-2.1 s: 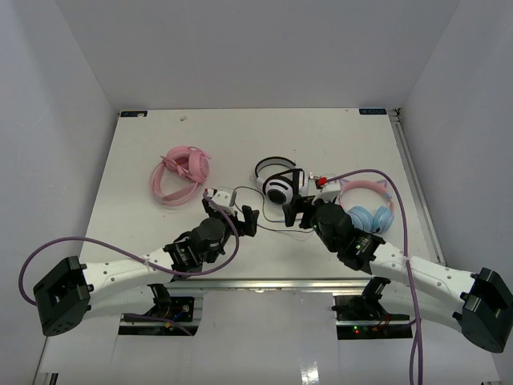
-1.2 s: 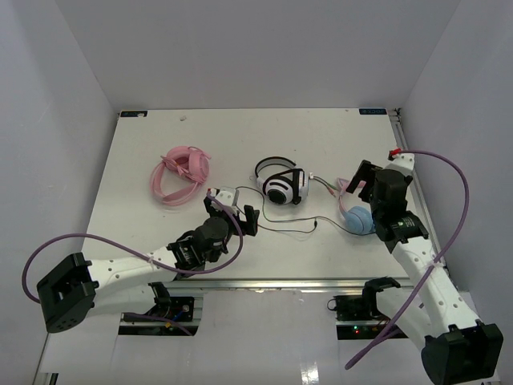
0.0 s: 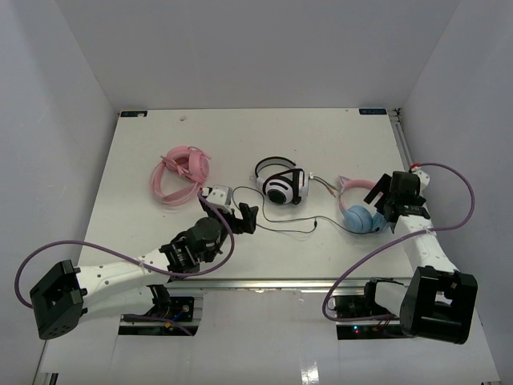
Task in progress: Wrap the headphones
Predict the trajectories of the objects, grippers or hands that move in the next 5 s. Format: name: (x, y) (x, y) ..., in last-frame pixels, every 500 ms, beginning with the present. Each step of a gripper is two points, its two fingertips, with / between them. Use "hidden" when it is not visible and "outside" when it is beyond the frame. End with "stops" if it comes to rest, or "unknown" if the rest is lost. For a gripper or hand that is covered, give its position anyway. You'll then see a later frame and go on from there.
pink and blue cat-ear headphones: (366, 207) (362, 209) (342, 197) (310, 185) (304, 204) (303, 205) (301, 206) (299, 208) (295, 210) (289, 213) (283, 210)
robot's left gripper: (231, 201)/(257, 207) (231, 200)/(256, 206) (237, 201)/(262, 209) (265, 161)/(292, 174) (269, 183)/(288, 199) (270, 178)/(286, 191) (272, 178)/(284, 188) (276, 183)/(278, 185) (267, 188)/(270, 189) (262, 190)/(265, 192) (257, 188)/(260, 190)
robot's right gripper: (372, 199)/(394, 214) (371, 214)/(387, 225) (376, 198)/(389, 205) (328, 192)/(342, 191) (321, 201)/(334, 198) (318, 202)/(332, 199) (317, 203)/(330, 200) (316, 204)/(329, 201) (312, 206)/(326, 201) (308, 205)/(320, 198) (303, 205)/(321, 193)

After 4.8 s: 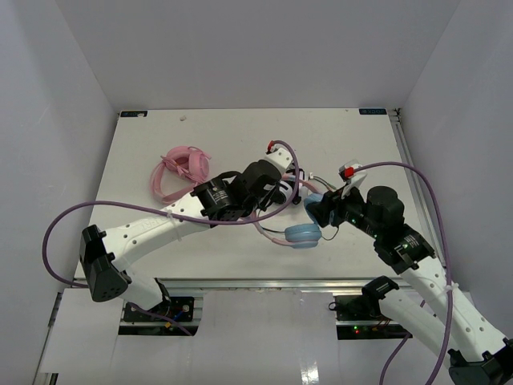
pink and blue cat-ear headphones: (288, 213) (274, 205) (254, 181) (255, 181) (256, 177) (253, 178) (259, 199) (262, 234) (258, 258) (261, 246) (254, 224)
robot's left gripper: (262, 189)/(265, 191) (243, 188)/(246, 190) (213, 165)/(217, 166) (220, 165)/(223, 166) (222, 162)/(226, 163) (219, 164)/(223, 164) (227, 175)/(230, 175) (253, 213)/(254, 215) (255, 230)/(256, 232) (241, 224)/(243, 226) (221, 209)/(224, 210)
robot's right gripper: (307, 206)/(321, 197) (305, 201)/(326, 186) (309, 215)/(326, 192) (289, 226)/(298, 201) (275, 244)/(277, 223) (266, 251)/(267, 235) (261, 244)/(261, 240) (262, 227)/(262, 227) (267, 203)/(267, 203) (287, 187)/(287, 187) (282, 211)/(282, 211)

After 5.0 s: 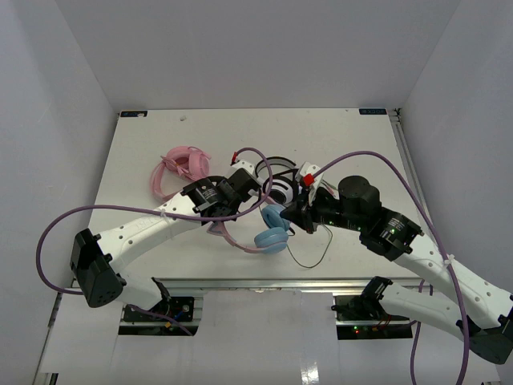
pink and blue cat-ear headphones: (253, 223) (252, 215) (252, 203) (253, 198) (255, 189) (253, 184) (253, 184) (252, 192) (247, 214) (244, 236) (249, 233)
robot's left gripper: (220, 207)/(223, 208) (220, 203)/(223, 204) (218, 195)/(222, 195) (217, 193)/(221, 193) (216, 186)/(219, 186) (215, 184)/(218, 184) (219, 186)/(222, 185) (219, 190)/(222, 190) (224, 206)/(227, 207) (224, 215)/(226, 217) (224, 213)/(227, 215)
robot's right gripper: (279, 214)/(279, 214) (265, 231)/(265, 231) (258, 244)/(258, 241) (251, 251)/(251, 251) (246, 249)/(246, 249) (248, 258)/(249, 256) (249, 263)/(250, 260) (246, 260)/(246, 260) (263, 232)/(263, 232) (281, 193)/(281, 193) (284, 184)/(284, 184)

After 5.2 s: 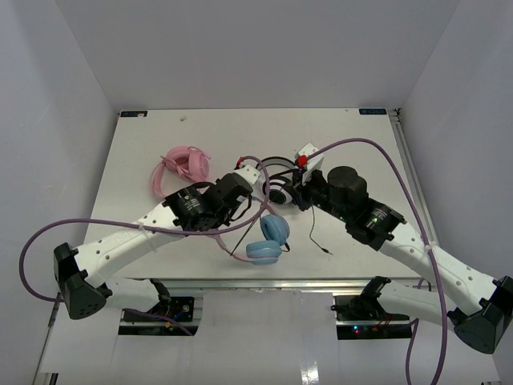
pink and blue cat-ear headphones: (251, 232) (252, 233) (256, 225) (256, 212) (254, 207) (253, 201) (251, 193) (252, 192) (256, 195) (262, 197) (266, 197)
robot's left gripper: (222, 206)/(224, 208) (223, 205)/(226, 207) (229, 204)/(231, 205) (223, 197)/(226, 197) (219, 198)/(222, 198) (215, 195)/(218, 195) (212, 190)/(215, 190) (215, 191)/(218, 191) (220, 194)/(223, 193) (230, 196)/(233, 196) (235, 194)/(238, 194)
robot's right gripper: (283, 185)/(283, 185) (283, 181)/(283, 181) (271, 199)/(271, 199) (267, 216)/(267, 216) (257, 233)/(257, 233) (250, 253)/(250, 252) (249, 256)/(250, 256) (250, 251)/(250, 250) (259, 247)/(259, 247) (262, 243)/(262, 243) (257, 247)/(258, 245)

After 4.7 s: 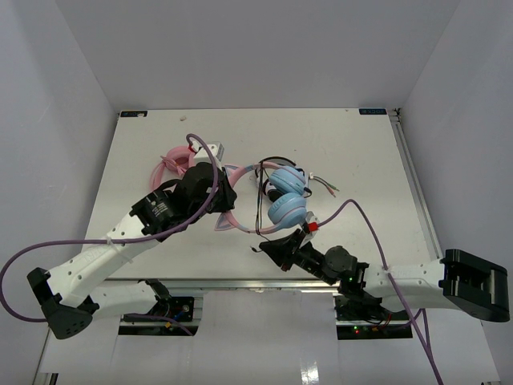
pink and blue cat-ear headphones: (265, 197) (267, 197) (268, 197) (268, 197) (271, 201) (276, 218) (275, 236) (266, 246) (254, 252) (257, 246) (258, 245)
robot's left gripper: (233, 195)/(236, 195) (235, 194)/(239, 194) (236, 194)/(239, 194) (236, 194)/(239, 194) (237, 195)/(240, 195) (257, 206)/(259, 208) (269, 207)/(271, 209) (263, 209)/(264, 212) (261, 213)/(261, 217) stops
robot's right gripper: (260, 243)/(260, 243) (255, 248)/(257, 246) (251, 250)/(253, 247) (253, 253)/(255, 250) (257, 256)/(258, 255) (271, 237)/(272, 237) (281, 234)/(282, 233) (287, 231)/(288, 230) (282, 239)/(283, 238) (285, 242)/(286, 241) (289, 241)/(291, 240)

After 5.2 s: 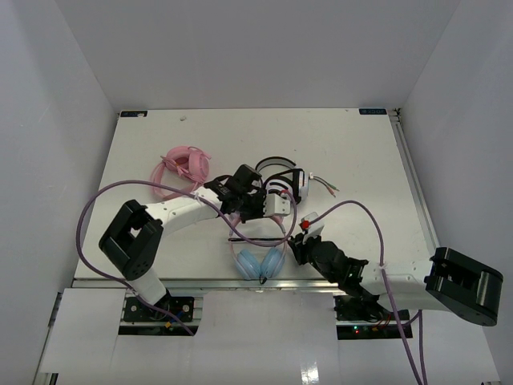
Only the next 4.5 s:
pink and blue cat-ear headphones: (258, 245) (251, 240) (245, 235) (242, 231) stops
robot's left gripper: (261, 214)/(261, 217) (248, 211)/(249, 213) (241, 205)/(241, 207) (232, 195)/(234, 209) (231, 189)/(236, 212) (229, 174)/(241, 195) (231, 158)/(253, 172) (259, 191)/(283, 201) (245, 199)/(268, 213) (236, 195)/(260, 207)
robot's right gripper: (289, 240)/(290, 239) (282, 233)/(282, 233) (276, 227)/(277, 226) (275, 222)/(279, 221) (275, 221)/(278, 220) (278, 215)/(282, 213) (281, 202)/(286, 200) (287, 202)/(311, 192) (289, 208)/(314, 199) (296, 204)/(321, 196)

